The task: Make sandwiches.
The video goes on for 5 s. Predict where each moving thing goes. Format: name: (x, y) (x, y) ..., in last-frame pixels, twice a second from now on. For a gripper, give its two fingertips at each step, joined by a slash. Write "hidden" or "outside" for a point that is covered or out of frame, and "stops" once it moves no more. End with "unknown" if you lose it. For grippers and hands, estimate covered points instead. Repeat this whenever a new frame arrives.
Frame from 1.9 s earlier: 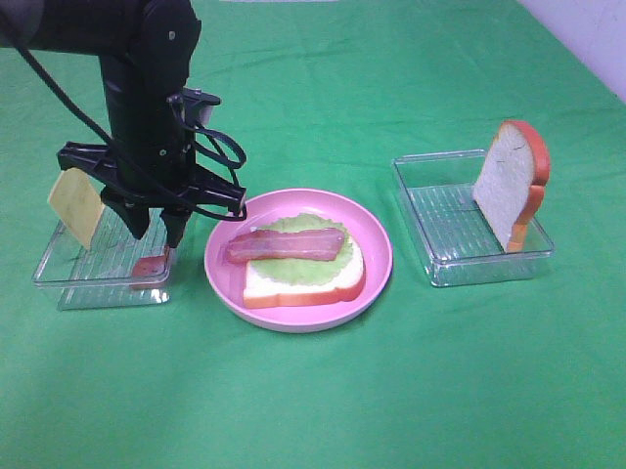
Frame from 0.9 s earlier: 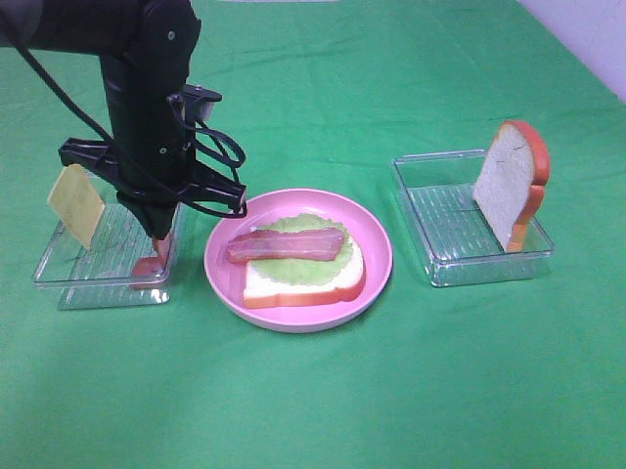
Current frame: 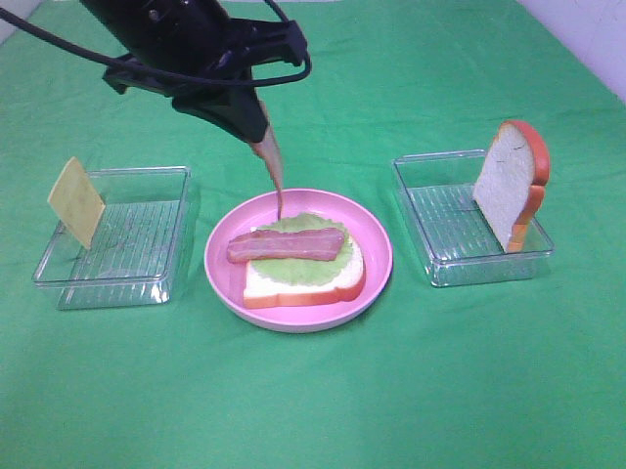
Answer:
bacon strip: (270, 156) (351, 204) (331, 226) (304, 246) (291, 261) stops
left gripper: (252, 142)/(261, 140) (338, 191)/(346, 186) (306, 208)/(314, 206) (265, 223)/(272, 223) (235, 211)/(275, 217) (188, 172)/(261, 188) (125, 162)/(201, 177) (58, 159)/(129, 172) (1, 161)/(69, 171) (10, 193)/(86, 202) (30, 197)/(89, 203)

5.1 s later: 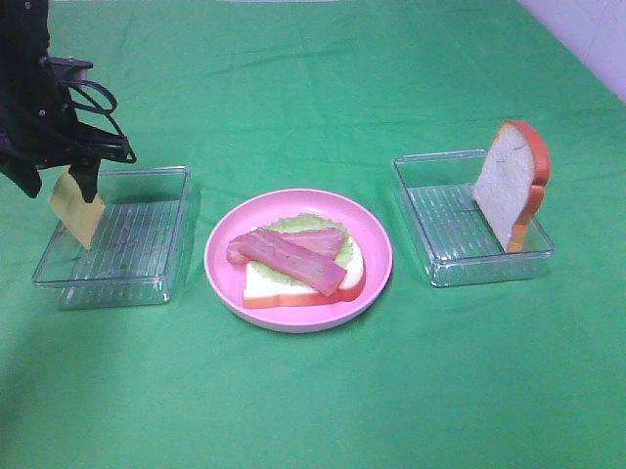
yellow cheese slice: (76, 203) (76, 203) (76, 203) (77, 204) (81, 202) (90, 184) (137, 159) (239, 130) (316, 212) (302, 236) (294, 245)
left gripper: (32, 197)/(89, 202) (37, 195)/(91, 200) (41, 197)/(90, 202) (50, 200)/(84, 204) (65, 193)/(79, 197) (76, 178)/(88, 182) (125, 155)/(135, 157) (229, 127)/(237, 124) (308, 208)/(316, 204) (283, 233)/(291, 232) (255, 231)/(314, 225)

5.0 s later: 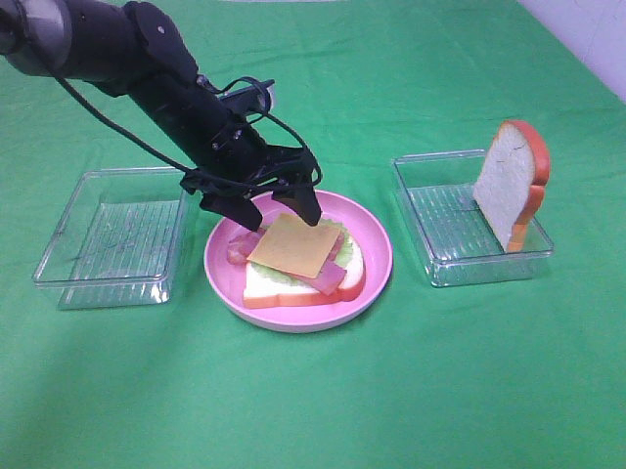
left gripper: (255, 231)/(314, 225) (215, 172)/(279, 177) (145, 91)/(220, 102) (51, 61)/(98, 78) outside outside outside outside outside outside outside
right gripper: outside outside outside outside outside outside outside (538, 156)/(538, 182) (500, 161)/(551, 170) (493, 141)/(570, 144) (496, 133)/(565, 140)

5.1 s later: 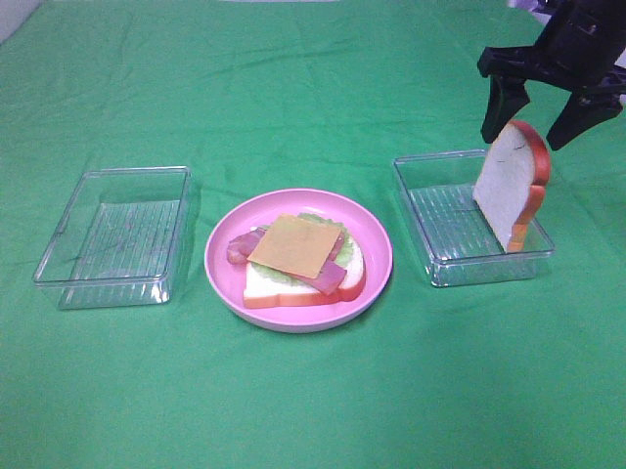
white bread slice: (512, 185) (512, 185) (511, 166) (469, 134) (320, 139) (263, 187) (264, 225) (268, 229) (273, 223) (277, 218) (279, 227)
right gripper: (487, 143)/(554, 149) (506, 159)/(547, 156) (517, 147)/(546, 141) (485, 110)/(517, 110) (344, 119)/(375, 130) (287, 169)/(317, 183) (287, 206)/(316, 221) (292, 211)/(320, 226) (297, 206)/(325, 222) (301, 202)/(330, 218) (304, 209)/(332, 225)

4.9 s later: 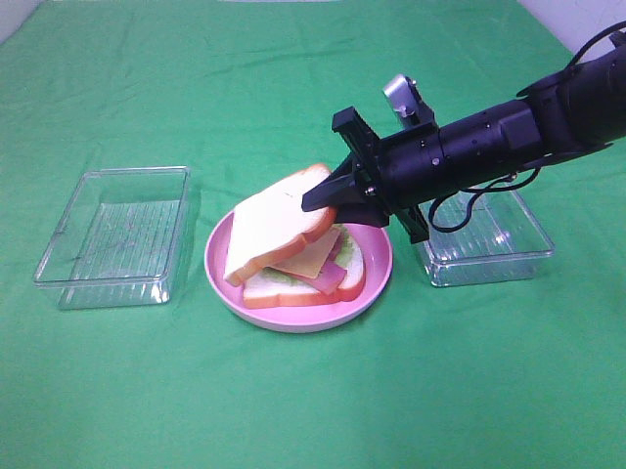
white bread slice: (279, 224) (281, 235) (282, 239) (289, 246) (292, 248) stops
right gripper: (303, 206)/(332, 222) (304, 217)/(333, 232) (307, 224)/(335, 239) (318, 205)/(369, 233) (350, 189)/(409, 206) (432, 182)/(468, 197) outside outside outside outside outside

